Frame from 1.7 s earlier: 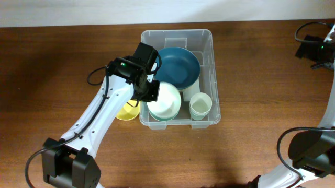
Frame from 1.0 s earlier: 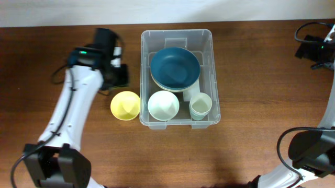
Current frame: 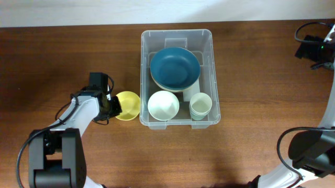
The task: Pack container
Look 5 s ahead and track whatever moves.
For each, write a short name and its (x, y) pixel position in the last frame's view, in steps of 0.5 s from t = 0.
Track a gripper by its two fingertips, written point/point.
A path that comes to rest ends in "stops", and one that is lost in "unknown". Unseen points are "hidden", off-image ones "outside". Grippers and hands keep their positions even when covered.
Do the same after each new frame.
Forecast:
yellow bowl: (126, 105) (121, 77) (133, 77) (157, 95) (164, 104) stops
robot's left gripper: (110, 114)/(116, 111) (111, 96)/(111, 96) (145, 83)/(145, 83) (152, 95)/(152, 95) (143, 93)/(154, 93) (75, 62)/(94, 54) (58, 68)/(85, 54) stops
robot's right gripper: (302, 53)/(331, 65) (302, 53)/(331, 65) (302, 53)/(331, 65) (302, 53)/(331, 65) (302, 53)/(331, 65) (302, 53)/(331, 65) (302, 53)/(331, 65) (302, 53)/(331, 65) (303, 49)/(333, 62) (308, 81)/outside (304, 161)/outside

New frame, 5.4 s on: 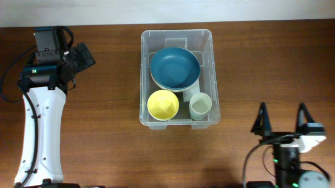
robot's left gripper: (58, 68)/(85, 54) (58, 68)/(85, 54) (58, 68)/(85, 54) (58, 68)/(85, 54) (58, 68)/(85, 54) (58, 62)/(85, 48) (23, 118)/(61, 105) (60, 118)/(88, 109) (78, 119)/(103, 113) (78, 118)/(107, 115) (80, 120)/(109, 119)
robot's right gripper: (262, 102)/(296, 103) (246, 108)/(274, 109) (241, 113)/(268, 113) stops

